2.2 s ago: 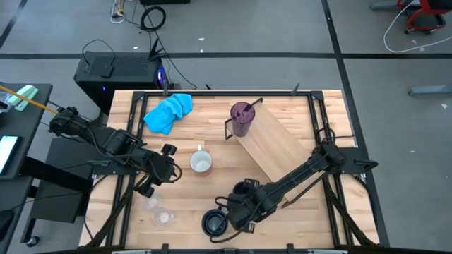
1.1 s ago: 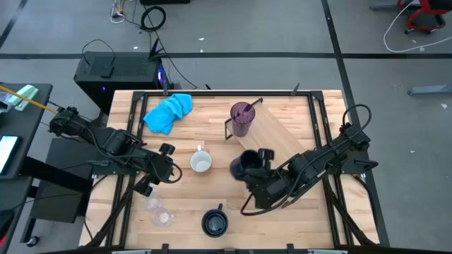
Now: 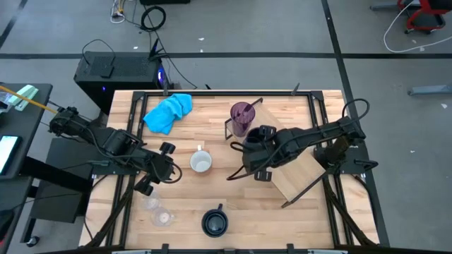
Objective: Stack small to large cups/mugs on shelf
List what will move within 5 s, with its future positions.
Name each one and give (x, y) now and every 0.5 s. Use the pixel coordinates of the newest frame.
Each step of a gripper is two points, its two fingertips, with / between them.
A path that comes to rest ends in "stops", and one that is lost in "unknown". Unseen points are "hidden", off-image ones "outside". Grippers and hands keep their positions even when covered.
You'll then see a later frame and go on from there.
large dark mug: (256, 143) (256, 141) (257, 142) (258, 142) (258, 142) (259, 146) (260, 151) (264, 152) (268, 153) (272, 156) (276, 159)
robot's right gripper: (256, 153)/(257, 152) (257, 153)/(257, 151) (258, 154)/(259, 152) (258, 155)/(259, 150) (257, 156)/(258, 150) (260, 161)/(261, 156) (262, 166)/(264, 162) (264, 165)/(265, 161) (275, 166)/(277, 163) (274, 171)/(276, 168) (275, 175)/(276, 172)

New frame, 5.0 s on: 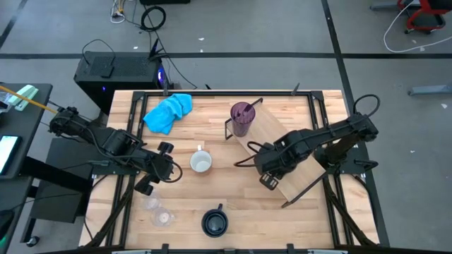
large dark mug: (276, 159) (281, 161) stops
robot's right gripper: (275, 175)/(276, 172) (275, 178)/(278, 174) (269, 169)/(275, 161) (280, 164)/(285, 154) (289, 159)/(295, 152) (294, 159)/(299, 153) (294, 163)/(299, 158) (292, 159)/(297, 154) (294, 157)/(299, 151) (297, 151)/(300, 146) (304, 147)/(305, 145)

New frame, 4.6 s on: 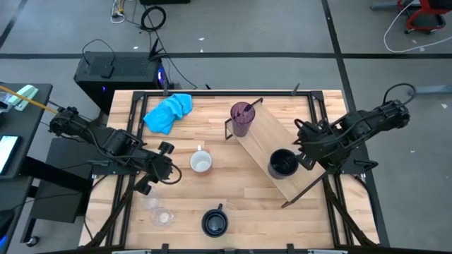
robot's left gripper: (172, 173)/(169, 178) (172, 173)/(169, 178) (177, 174)/(174, 179) (177, 174)/(174, 179) (177, 174)/(173, 179) (177, 174)/(173, 179) (177, 174)/(173, 179) (177, 174)/(174, 179) (181, 172)/(178, 177) (178, 174)/(175, 180) (177, 178)/(174, 183)
robot's right gripper: (299, 150)/(302, 146) (305, 149)/(306, 148) (298, 152)/(298, 150) (297, 156)/(298, 155) (299, 160)/(299, 159) (302, 168)/(302, 167) (295, 182)/(295, 182) (288, 183)/(288, 183) (288, 179)/(288, 179) (284, 191)/(284, 191) (271, 181)/(271, 181)

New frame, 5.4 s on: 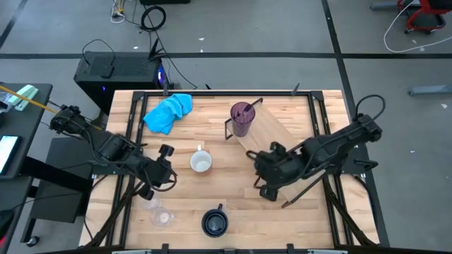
large dark mug: (278, 164) (278, 164) (278, 164) (280, 164) (282, 163) (283, 162) (288, 161) (292, 160) (296, 160) stops
robot's left gripper: (176, 176)/(174, 181) (179, 179)/(176, 185) (175, 187)/(171, 192) (174, 187)/(171, 192) (175, 187)/(172, 193) (175, 187)/(172, 193) (179, 185)/(177, 191) stops
robot's right gripper: (256, 175)/(256, 174) (240, 172)/(241, 171) (231, 182)/(232, 177) (253, 177)/(254, 173) (261, 175)/(261, 172) (265, 169)/(265, 167) (270, 163)/(271, 162) (275, 163)/(275, 163) (282, 157)/(282, 157) (289, 156)/(289, 156) (288, 153)/(289, 153)

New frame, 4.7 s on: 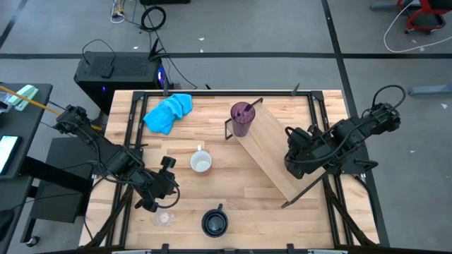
robot's left gripper: (179, 186)/(176, 192) (180, 188)/(178, 194) (181, 188)/(179, 194) (181, 188)/(179, 194) (175, 190)/(173, 195) (173, 191)/(171, 197) stops
robot's right gripper: (289, 154)/(289, 154) (288, 151)/(288, 151) (287, 148)/(287, 148) (290, 154)/(290, 154) (301, 174)/(301, 174) (309, 183)/(309, 183) (306, 176)/(306, 176) (300, 169)/(300, 169) (301, 175)/(301, 175) (301, 171)/(301, 171) (306, 169)/(306, 169)

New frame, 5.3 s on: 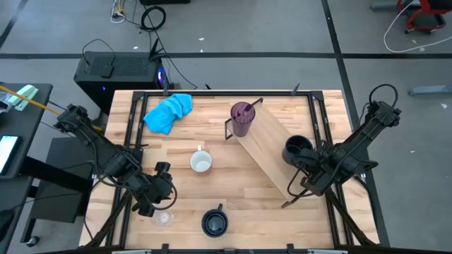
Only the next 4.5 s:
large dark mug: (297, 150) (296, 150) (296, 149) (294, 147) (293, 145) stops
robot's left gripper: (172, 193)/(170, 199) (172, 193)/(170, 199) (172, 193)/(169, 198) (168, 191)/(165, 197) (166, 195)/(164, 200) (175, 205)/(173, 210) (189, 217)/(184, 225) (203, 231)/(197, 239) (210, 231)/(203, 238) (214, 219)/(209, 224)
robot's right gripper: (306, 165)/(306, 165) (303, 162)/(303, 162) (294, 179)/(294, 179) (272, 191)/(272, 191) (272, 192)/(272, 192) (254, 186)/(254, 186) (250, 179)/(251, 175) stops

